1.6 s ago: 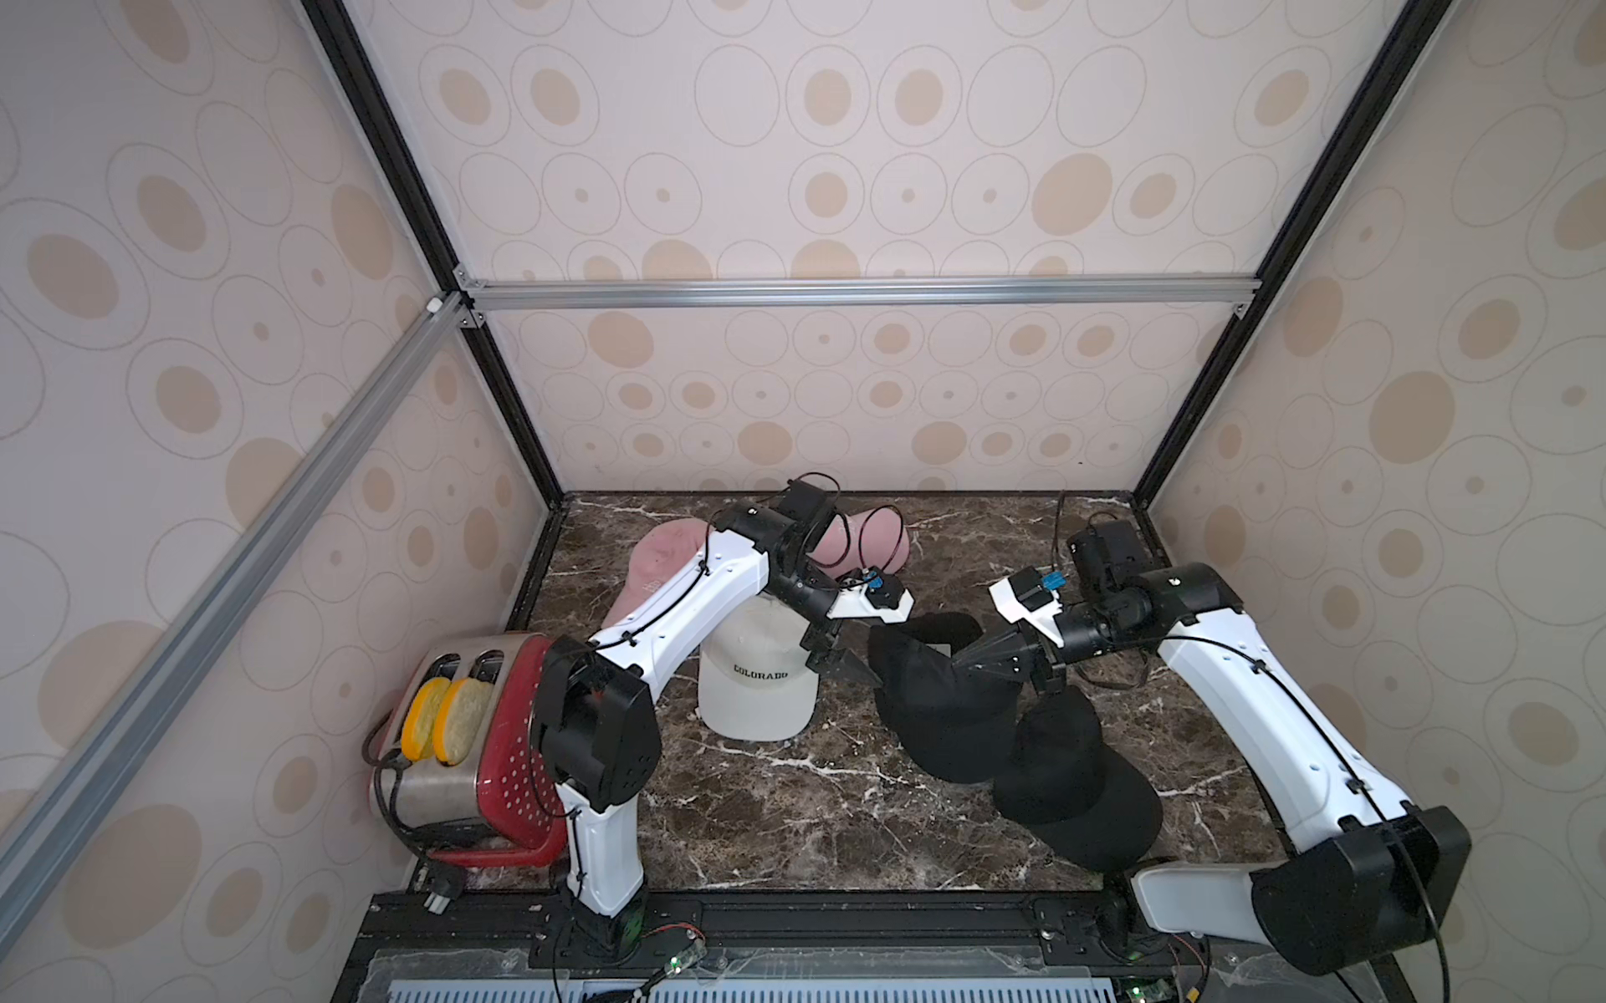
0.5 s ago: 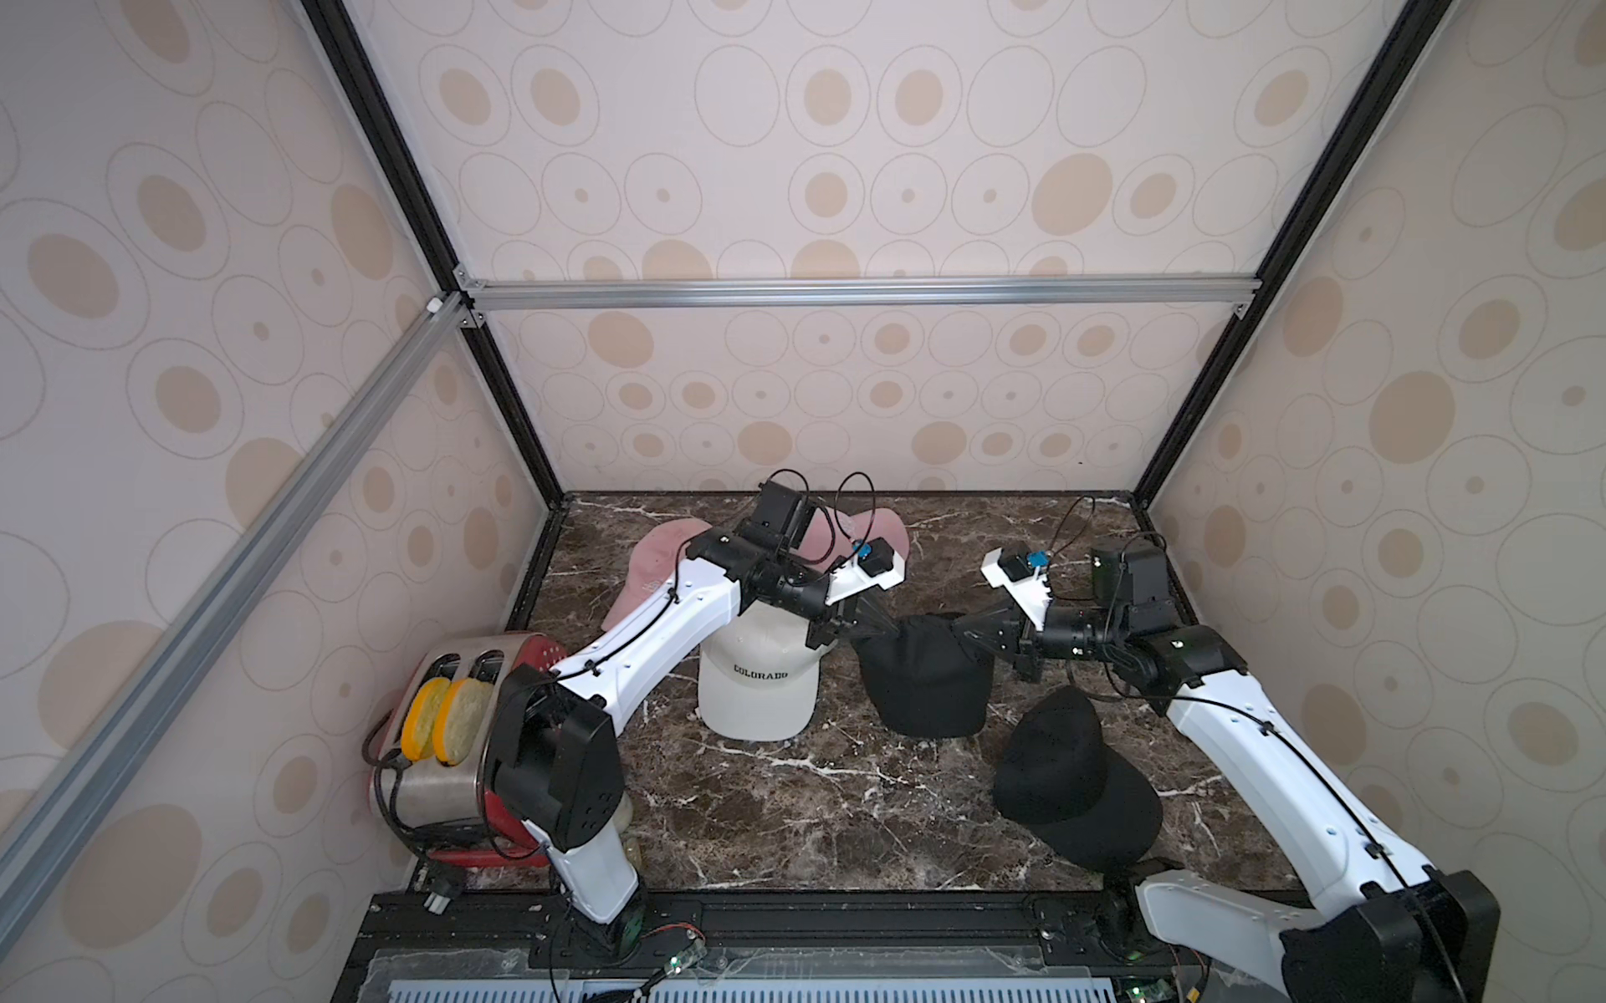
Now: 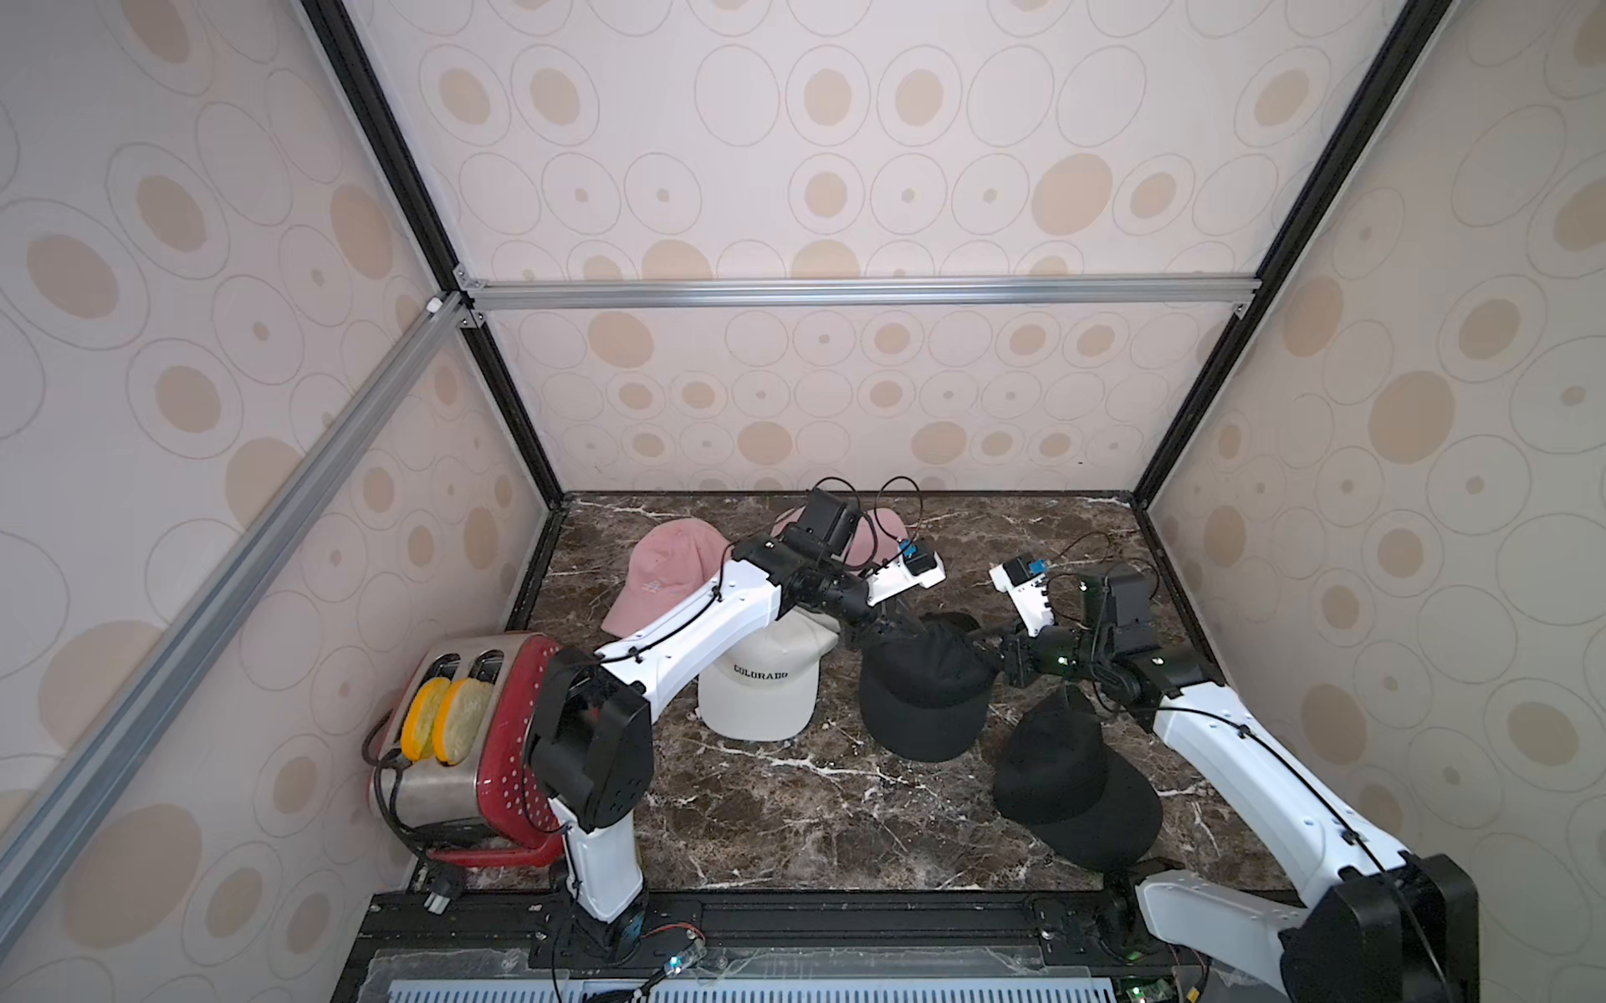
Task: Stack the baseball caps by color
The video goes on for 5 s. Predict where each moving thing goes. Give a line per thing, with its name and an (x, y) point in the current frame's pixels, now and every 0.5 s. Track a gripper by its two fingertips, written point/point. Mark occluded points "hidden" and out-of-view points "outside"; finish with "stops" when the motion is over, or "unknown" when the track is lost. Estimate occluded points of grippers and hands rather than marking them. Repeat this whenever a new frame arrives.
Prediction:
robot's left gripper: (925, 634)/(925, 636) (929, 640)/(930, 642) (932, 631)/(933, 633) (912, 594)/(931, 633) (891, 540)/(928, 584) (909, 612)/(922, 659) (919, 612)/(928, 632) (918, 618)/(919, 622) (915, 616)/(916, 617) (911, 609)/(912, 610) (893, 597)/(911, 621)
robot's right gripper: (968, 640)/(969, 639) (978, 627)/(979, 627) (972, 626)/(974, 626) (980, 622)/(993, 623) (984, 613)/(1035, 620) (1010, 621)/(1068, 628) (1002, 638)/(1056, 645) (968, 638)/(1008, 636) (930, 687)/(963, 684) (917, 706)/(952, 704) (925, 708)/(966, 706)

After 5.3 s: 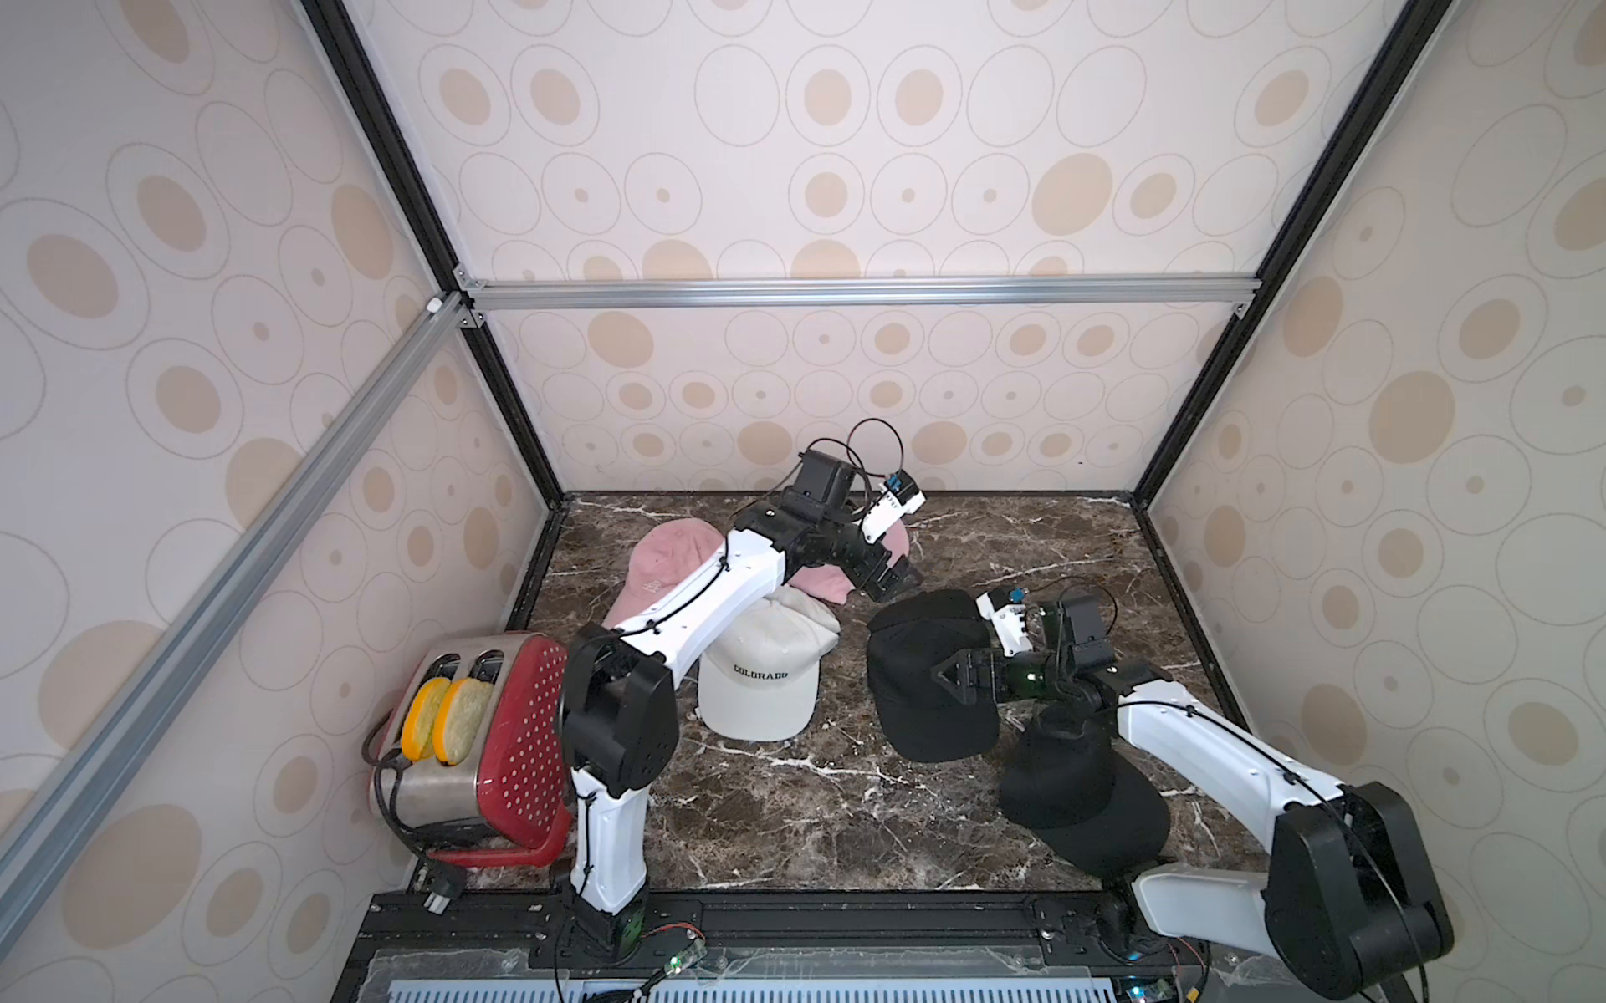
robot's left gripper: (883, 537)/(919, 579) (834, 554)/(889, 581) (857, 671)/(906, 705) (927, 767)/(958, 830) (950, 784)/(974, 852) (946, 764)/(975, 829) (943, 760)/(973, 824) (930, 769)/(960, 834) (937, 765)/(966, 831) (947, 751)/(985, 814) (980, 739)/(1027, 781)
robot's right gripper: (934, 673)/(980, 670) (963, 611)/(1020, 612) (936, 563)/(985, 560) (927, 579)/(973, 575) (921, 584)/(963, 580) (916, 603)/(955, 602) (915, 608)/(953, 607) (913, 617)/(953, 619) (932, 586)/(978, 589) (1010, 569)/(1067, 582) (1105, 627)/(1172, 658)

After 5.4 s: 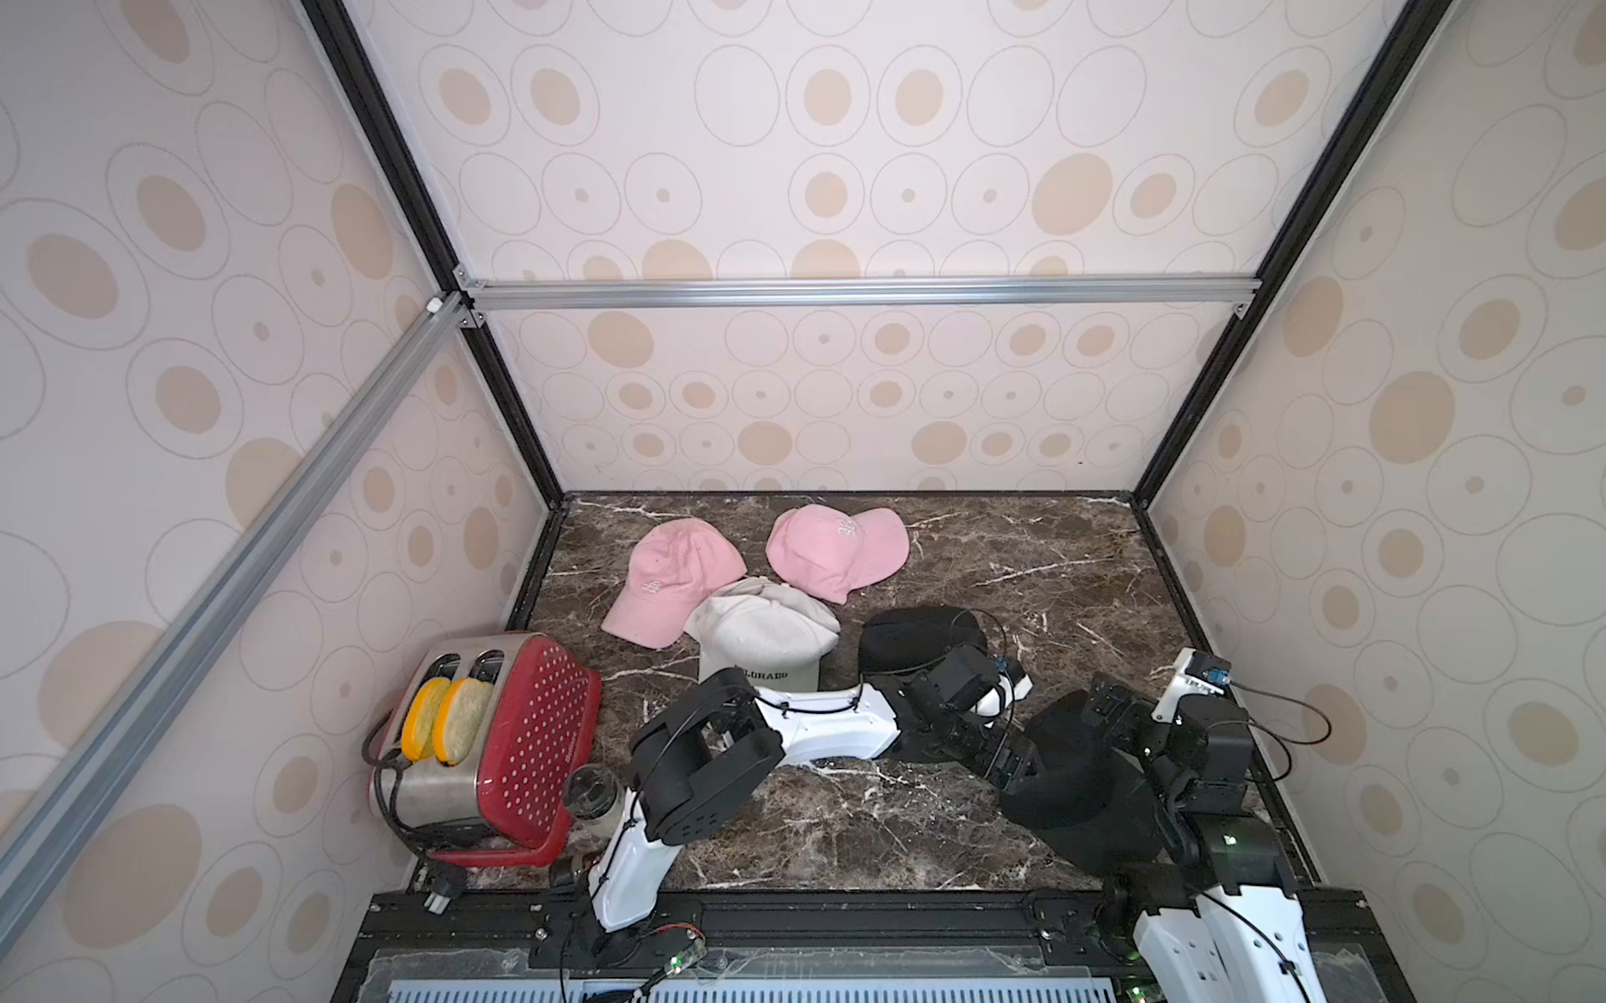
black baseball cap: (1081, 787) (1084, 785) (1092, 790) (1088, 788) (1057, 768) (1006, 736) (958, 715) (918, 741) (893, 757) stops
robot's left gripper: (994, 747)/(1041, 776) (1021, 759)/(1052, 778) (1037, 760)/(1046, 766) (1039, 760)/(1041, 761) (1039, 741)/(1040, 743) (1007, 693)/(1008, 695) (968, 712)/(969, 713) (922, 735)/(921, 737) (891, 744)/(890, 746) (892, 734)/(891, 736) (885, 711)/(883, 713)
robot's right gripper: (1101, 676)/(1167, 708) (1095, 677)/(1162, 706) (1082, 673)/(1147, 698) (1096, 672)/(1163, 703) (1098, 660)/(1166, 688) (1096, 658)/(1162, 689) (1057, 655)/(1116, 672) (992, 645)/(1023, 635) (934, 698)/(944, 653) (938, 710)/(929, 655) (932, 720)/(923, 677)

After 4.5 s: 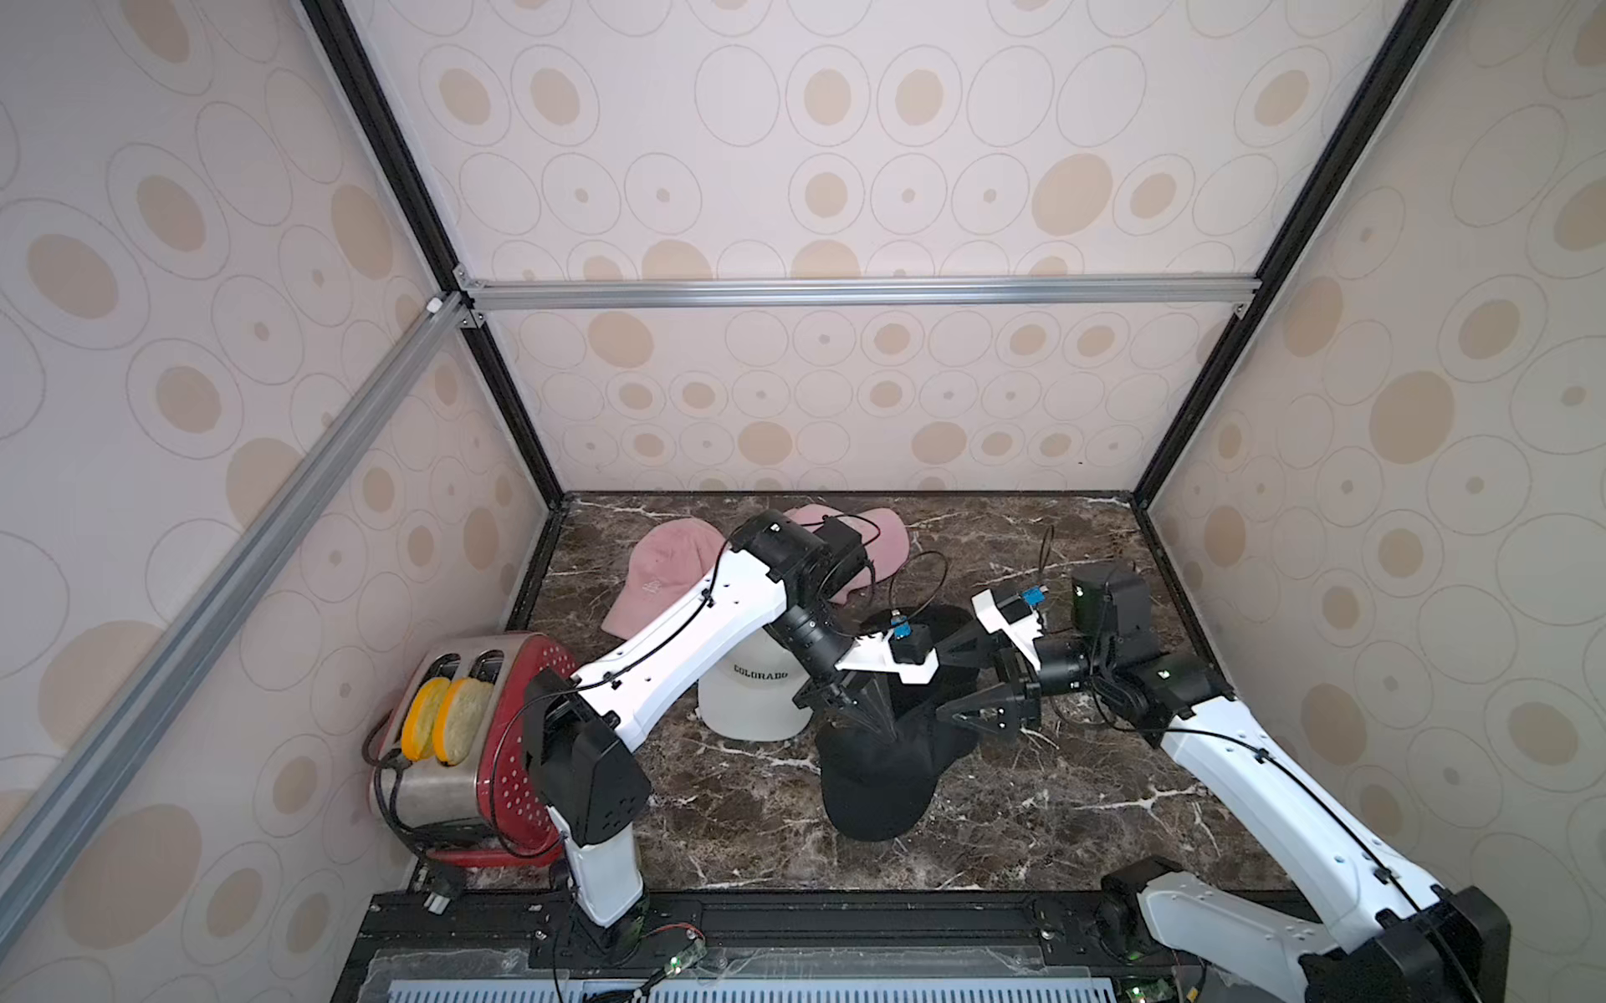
black baseball cap: (893, 755) (886, 757) (883, 750) (905, 726) (926, 702) stops
robot's left gripper: (892, 734)/(891, 736) (885, 711)/(883, 713) (876, 710)/(874, 712) (905, 691)/(905, 693) (911, 650)/(912, 652) (909, 656)/(909, 657) (899, 650)/(899, 651) (891, 640)/(892, 642) (878, 606)/(909, 629) (889, 606)/(928, 641) (889, 592)/(935, 617)
robot's right gripper: (938, 710)/(929, 655) (932, 720)/(923, 677) (929, 701)/(928, 687) (951, 676)/(952, 673) (962, 660)/(964, 658) (960, 648)/(962, 647) (955, 643)/(957, 642) (946, 634)/(948, 633) (960, 620)/(1004, 611) (974, 683)/(1031, 669) (947, 756)/(990, 750)

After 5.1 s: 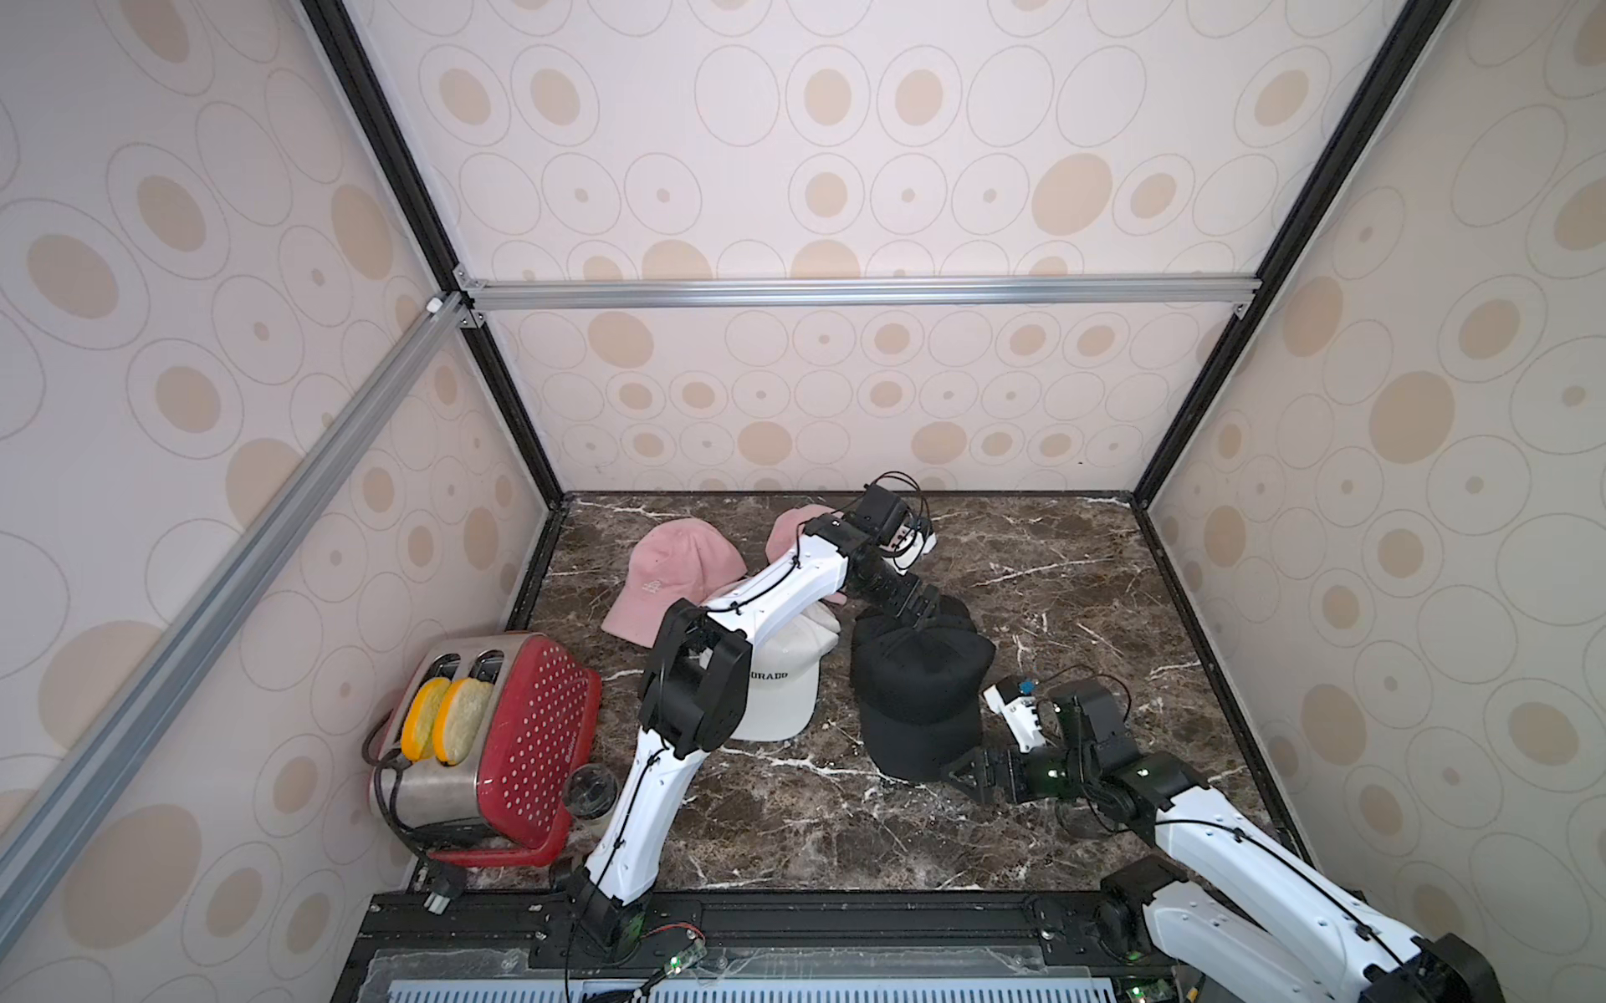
robot's left gripper: (888, 595)/(935, 618) (890, 601)/(938, 622) (894, 611)/(940, 629) (884, 600)/(931, 622) (875, 589)/(927, 610) (886, 642)/(933, 653) (868, 583)/(921, 601) (796, 525)/(857, 536) (764, 503)/(827, 508) (770, 512)/(830, 521) (769, 515)/(828, 526)
robot's right gripper: (945, 772)/(987, 768) (921, 815)/(964, 802) (909, 796)/(954, 773) (915, 791)/(962, 767) (916, 790)/(964, 766) (917, 790)/(965, 767) (937, 759)/(991, 738) (958, 630)/(1022, 616) (919, 520)/(967, 500) (920, 506)/(948, 506) (897, 537)/(916, 545)

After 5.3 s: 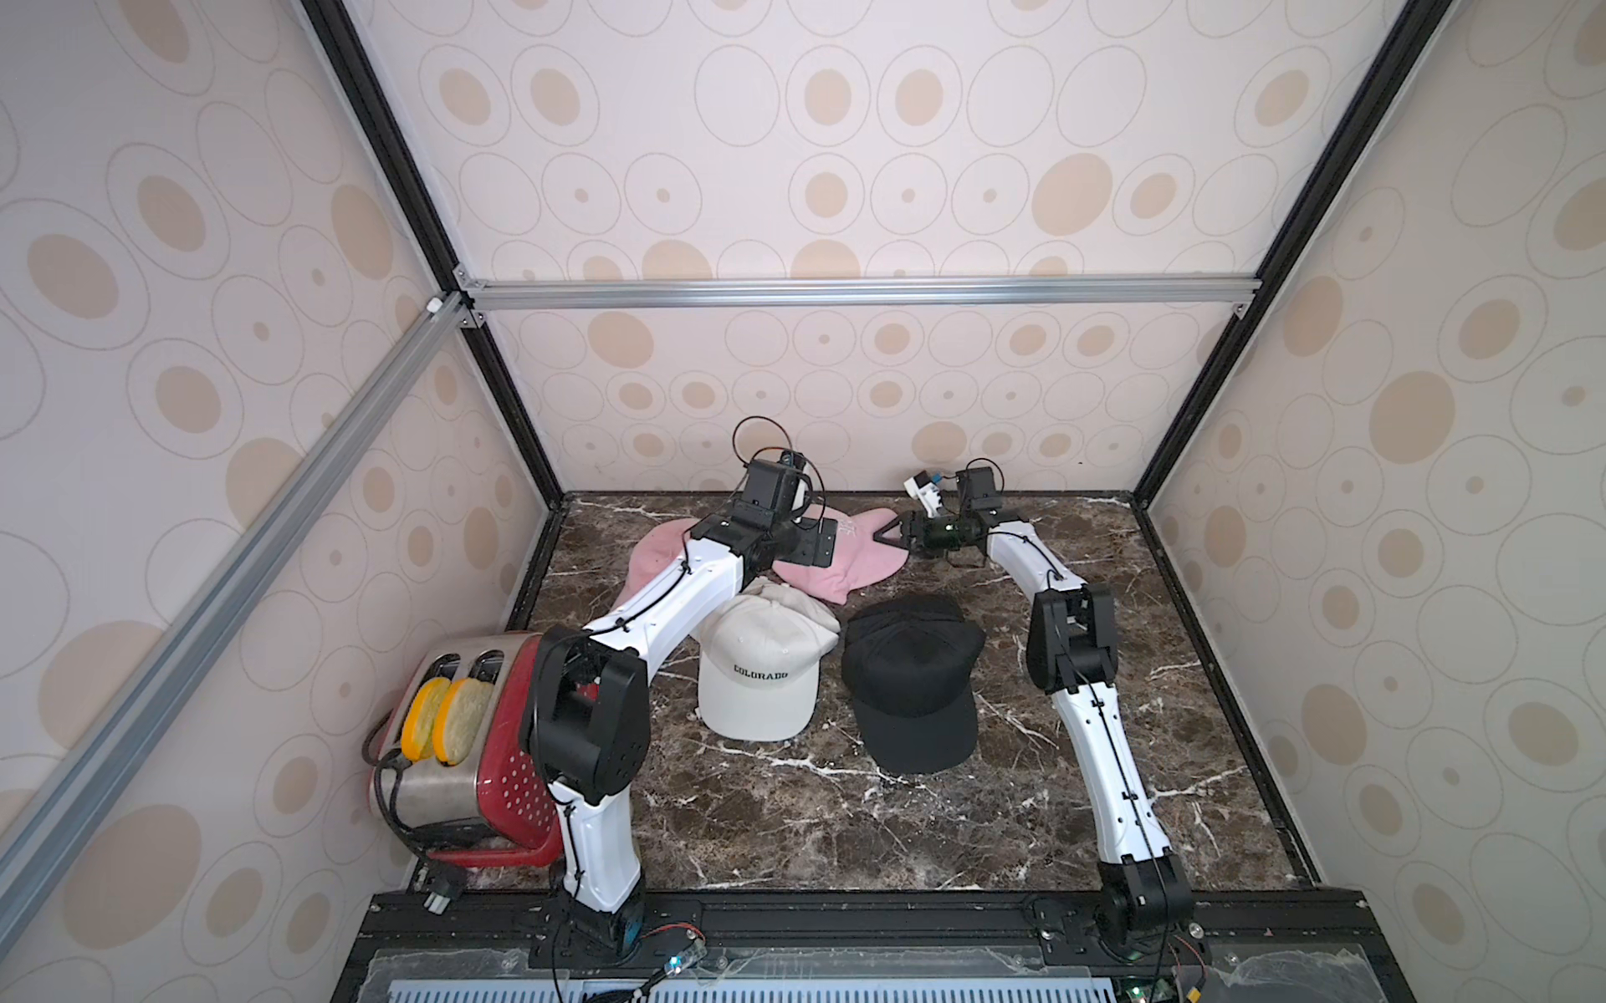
pink baseball cap: (836, 549) (836, 532) (873, 524) (926, 494) (978, 521) (994, 529) (991, 540) stops
robot's left gripper: (770, 525)/(828, 535) (773, 531)/(831, 542) (785, 540)/(841, 549) (821, 528)/(872, 528) (833, 530)/(880, 529) (834, 534)/(881, 533) (836, 539)/(883, 538) stops
robot's right gripper: (874, 535)/(887, 543) (880, 511)/(882, 512) (922, 517)/(924, 519) (970, 503)/(972, 506) (1007, 536)/(1009, 539) (1020, 550)/(1021, 554) (1007, 570)/(1009, 574) (1010, 583)/(1021, 608) (1012, 590)/(1045, 630) (1023, 591)/(1080, 619) (1024, 554)/(1072, 573)

